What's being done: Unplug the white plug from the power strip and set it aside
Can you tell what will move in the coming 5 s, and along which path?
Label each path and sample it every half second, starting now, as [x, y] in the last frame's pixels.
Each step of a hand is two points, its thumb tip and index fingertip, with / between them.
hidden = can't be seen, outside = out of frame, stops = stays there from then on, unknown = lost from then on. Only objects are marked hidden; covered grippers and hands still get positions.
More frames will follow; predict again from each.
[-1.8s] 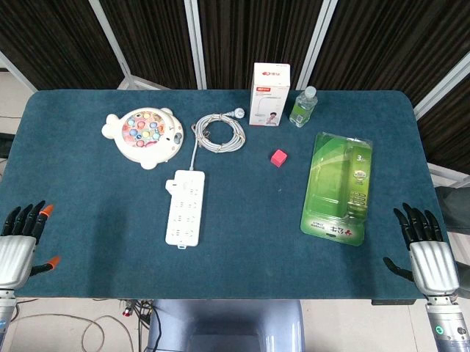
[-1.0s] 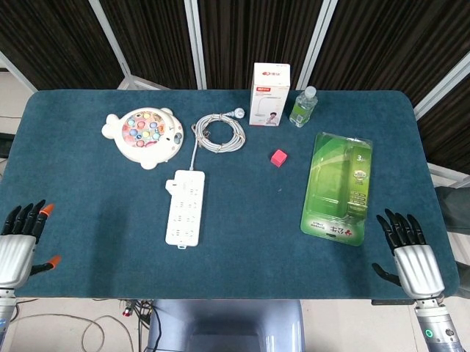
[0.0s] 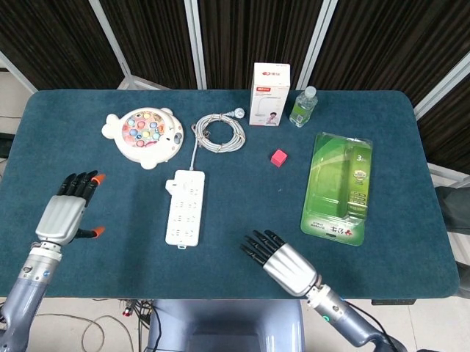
left robot hand: [104, 229]/[104, 175] [135, 211]/[142, 160] [148, 203]/[157, 153] [152, 201]/[161, 151] [154, 201]/[163, 151] [157, 200]/[166, 152] [159, 201]/[170, 154] [163, 201]/[174, 158] [171, 200]/[182, 165] [174, 203]/[187, 174] [175, 205]/[190, 180]
right robot hand: [266, 267]/[242, 246] [234, 266]/[210, 248] [213, 266]/[190, 249] [204, 264]/[182, 250] [197, 258]/[176, 244] stops

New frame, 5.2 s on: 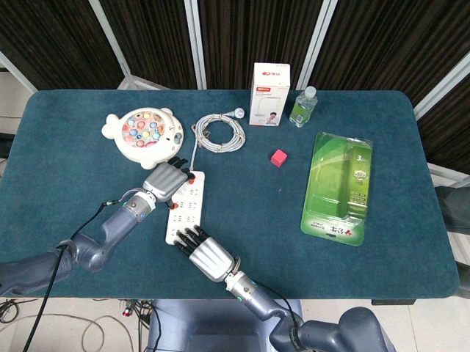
left robot hand: [176, 206]/[191, 182] [175, 202]/[191, 179] [173, 202]/[187, 183] [177, 197]/[187, 184] [178, 196]/[187, 183] [181, 194]/[189, 183] [180, 194]/[186, 183] [180, 193]/[186, 182] [183, 192]/[188, 180] [184, 186]/[188, 175] [178, 184]/[182, 172]
right robot hand: [194, 257]/[175, 243] [195, 257]/[175, 242] [195, 257]/[175, 242] [195, 257]/[175, 242] [195, 257]/[175, 242] [195, 257]/[175, 242] [195, 257]/[175, 243] [195, 258]/[175, 243] [195, 258]/[175, 243] [196, 257]/[177, 242] [200, 254]/[184, 237]

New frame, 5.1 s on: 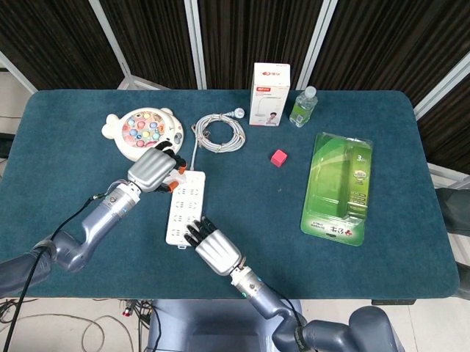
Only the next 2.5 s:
white plug adapter: [175, 177] [156, 183] [134, 198] stops
left robot hand: [176, 183]/[181, 172] [157, 189]/[161, 177] [139, 199]/[151, 164] [124, 214]/[129, 168] [93, 240]/[89, 190] [70, 255]/[62, 205]
right robot hand: [201, 254]/[185, 235] [221, 228]/[204, 206] [250, 212]/[233, 186] [303, 213]/[294, 175] [354, 230]/[359, 189] [381, 244]/[392, 202]

